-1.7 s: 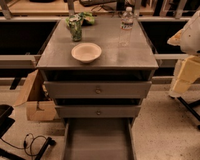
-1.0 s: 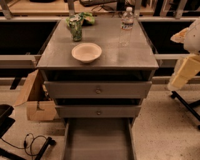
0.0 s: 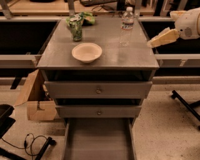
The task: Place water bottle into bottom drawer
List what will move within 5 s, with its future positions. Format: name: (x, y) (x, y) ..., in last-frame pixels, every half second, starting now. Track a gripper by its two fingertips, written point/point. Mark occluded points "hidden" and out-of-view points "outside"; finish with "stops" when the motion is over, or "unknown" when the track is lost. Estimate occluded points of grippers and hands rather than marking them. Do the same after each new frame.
clear plastic water bottle: (126, 28) (126, 28) (126, 28) (126, 28) (126, 28) (126, 28) (126, 28) (126, 27) (125, 25) (125, 24) (132, 20)
gripper with yellow fingers: (149, 45)/(171, 14) (144, 43)/(167, 15) (139, 41)/(162, 17) (133, 39)/(157, 18) (125, 36)/(147, 19) (118, 33)/(138, 19) (116, 30)/(129, 20) (117, 27)/(123, 20) (118, 25)/(123, 18) (119, 23)/(123, 17) (126, 20)/(130, 12)

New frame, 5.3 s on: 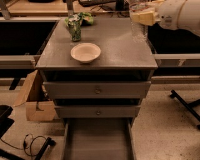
clear plastic water bottle: (139, 16) (154, 25) (157, 33) (153, 40) (149, 47) (127, 63) (102, 86) (92, 107) (81, 129) (87, 129) (93, 129)
gripper with yellow fingers: (132, 17)/(137, 8) (147, 28)/(150, 16) (149, 37)/(152, 24) (145, 44)/(148, 31) (142, 52)/(143, 38) (120, 68)/(121, 54) (93, 90)/(95, 77) (83, 111)/(85, 99) (73, 132)/(76, 121) (79, 131)/(82, 121) (86, 131)/(89, 122)

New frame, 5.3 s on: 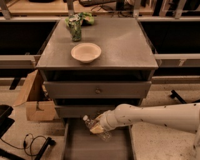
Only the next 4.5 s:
clear plastic water bottle: (97, 128) (104, 131) (107, 136) (110, 142) (112, 147) (114, 150) (114, 151) (114, 156) (115, 158) (115, 158)
gripper with yellow fingers: (91, 130)/(93, 122) (98, 133)/(100, 126) (102, 138)/(103, 130) (104, 143)/(106, 136) (106, 149)/(108, 142) (108, 152)/(110, 146) (107, 154)/(110, 147) (105, 159)/(112, 145) (104, 159)/(113, 142) (110, 159)/(119, 145)

